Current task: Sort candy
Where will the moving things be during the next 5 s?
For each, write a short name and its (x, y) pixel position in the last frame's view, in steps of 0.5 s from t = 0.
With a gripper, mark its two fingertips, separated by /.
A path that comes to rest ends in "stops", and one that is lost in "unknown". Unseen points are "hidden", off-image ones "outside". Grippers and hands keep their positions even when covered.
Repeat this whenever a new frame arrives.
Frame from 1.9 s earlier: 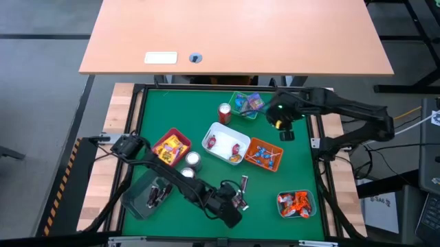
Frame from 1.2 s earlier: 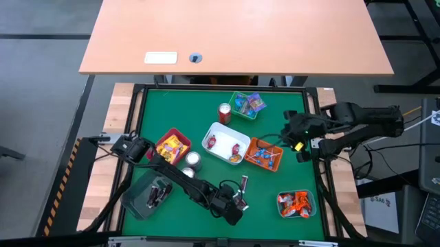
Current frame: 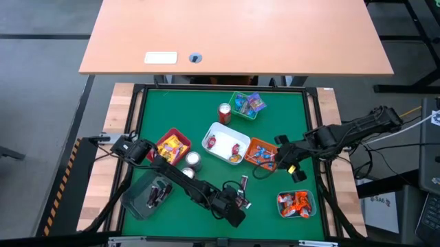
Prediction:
orange and white wrapped candy: (238, 200) (244, 205) (252, 196) (258, 184) (265, 177) (273, 180) (280, 182) (287, 199) (287, 204) stops
robot's left gripper: (235, 215)/(235, 215) (242, 213)/(242, 213) (252, 197)/(252, 197) (261, 179)/(261, 179) (263, 178)/(263, 178) (263, 179)/(264, 181) (263, 176)/(265, 183) (263, 176)/(265, 184) (258, 176)/(260, 183) (244, 180)/(248, 186) (244, 181)/(247, 186)
robot's right gripper: (278, 168)/(275, 162) (269, 180)/(266, 173) (267, 180)/(265, 174) (266, 180)/(264, 174) (265, 178)/(264, 175) (265, 177)/(265, 176) (282, 180)/(282, 180) (299, 196)/(299, 196) (305, 203)/(303, 197) stops

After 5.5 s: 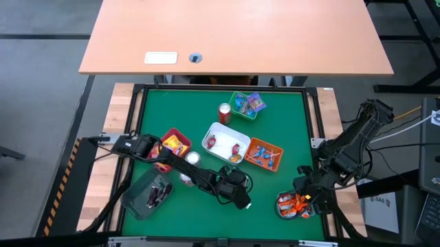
robot's left gripper: (244, 182)/(247, 187) (239, 183)/(242, 188) (240, 184)/(241, 186) (242, 185)/(243, 186) (253, 186)/(254, 187) (244, 186)/(244, 187) (216, 187)/(216, 188) (183, 193)/(184, 195) (154, 197)/(155, 198) (148, 190)/(149, 195) (155, 190)/(157, 196)
robot's right gripper: (304, 204)/(302, 197) (304, 204)/(301, 198) (303, 205)/(301, 198) (298, 201)/(295, 194) (296, 201)/(294, 194) (296, 201)/(293, 194) (293, 201)/(291, 194) (288, 197)/(287, 190) (286, 195)/(284, 188) (282, 201)/(280, 194) (273, 201)/(273, 189)

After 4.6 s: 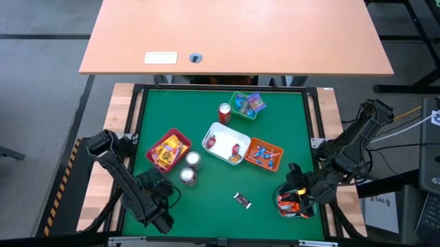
robot's left gripper: (147, 190)/(150, 195) (161, 188)/(163, 196) (186, 176)/(187, 184) (198, 170)/(199, 178) (200, 171)/(201, 180) (207, 176)/(208, 184) (209, 177)/(211, 185) (209, 177)/(211, 185) (209, 177)/(210, 186) (208, 180)/(209, 188) (219, 190)/(218, 199)
robot's right gripper: (281, 201)/(280, 194) (271, 204)/(271, 191) (259, 215)/(259, 203) (253, 206)/(255, 195) (248, 199)/(251, 188) (241, 202)/(244, 191) (241, 204)/(244, 193) (241, 203)/(243, 194) (242, 199)/(243, 195) (243, 200)/(244, 196) (246, 200)/(246, 196)

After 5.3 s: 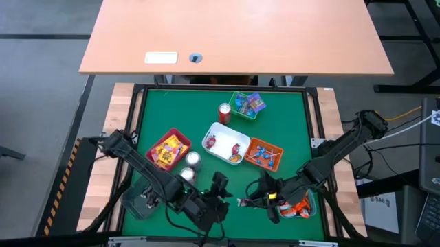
brown wrapped chocolate bar: (245, 202) (244, 204) (241, 204) (241, 204) (241, 204) (241, 204) (240, 205) (236, 201) (225, 189) (208, 180) (188, 180)
robot's left gripper: (231, 196)/(229, 203) (240, 198)/(237, 205) (241, 199)/(238, 206) (241, 200)/(239, 204) (240, 202)/(240, 202) (240, 202)/(240, 202) (240, 202)/(240, 203) (239, 203)/(239, 203) (228, 194)/(228, 194) (203, 180)/(202, 180) (172, 184)/(172, 184)
robot's right gripper: (247, 204)/(247, 200) (246, 205)/(246, 201) (244, 206)/(244, 202) (244, 205)/(243, 201) (244, 205)/(243, 201) (244, 205)/(243, 201) (244, 205)/(243, 201) (245, 209)/(243, 200) (253, 201)/(250, 188) (259, 191)/(257, 179) (260, 190)/(259, 178)

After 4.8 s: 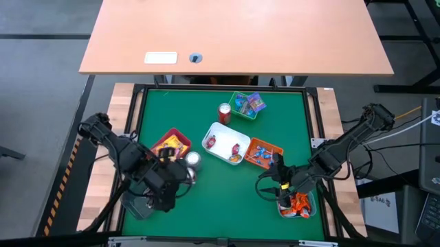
brown wrapped chocolate bar: (188, 180) hidden hidden hidden hidden hidden hidden hidden hidden (156, 190) (156, 190)
robot's left gripper: (181, 182)/(181, 182) (169, 188)/(169, 188) (169, 188)/(169, 188) (161, 191)/(161, 191) (147, 189)/(147, 189) (132, 184)/(134, 188) (142, 184)/(144, 188) (169, 178)/(170, 179) (184, 139)/(184, 139) (173, 111)/(173, 111) (175, 112)/(175, 112)
robot's right gripper: (260, 190)/(259, 178) (261, 190)/(260, 177) (261, 189)/(260, 177) (262, 189)/(261, 176) (262, 186)/(261, 174) (268, 140)/(270, 128) (281, 113)/(286, 102) (283, 110)/(287, 102) (289, 106)/(290, 105) (303, 107)/(304, 107) (291, 114)/(291, 114)

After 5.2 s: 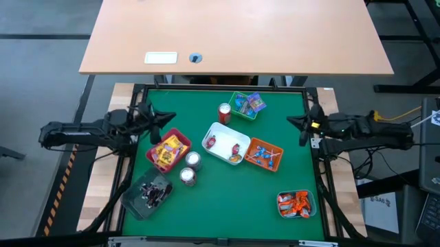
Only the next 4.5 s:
robot's left gripper: (176, 114)/(176, 114) (174, 119)/(174, 119) (174, 127)/(174, 127) (178, 137)/(178, 137) (178, 142)/(178, 142) (178, 138)/(178, 138) stops
robot's right gripper: (287, 119)/(287, 118) (286, 121)/(286, 121) (288, 115)/(288, 115) (288, 115)/(288, 115) (288, 115)/(288, 115) (288, 115)/(288, 115) (283, 122)/(283, 122) (275, 130)/(275, 130) (273, 137)/(273, 137) (277, 136)/(277, 136)

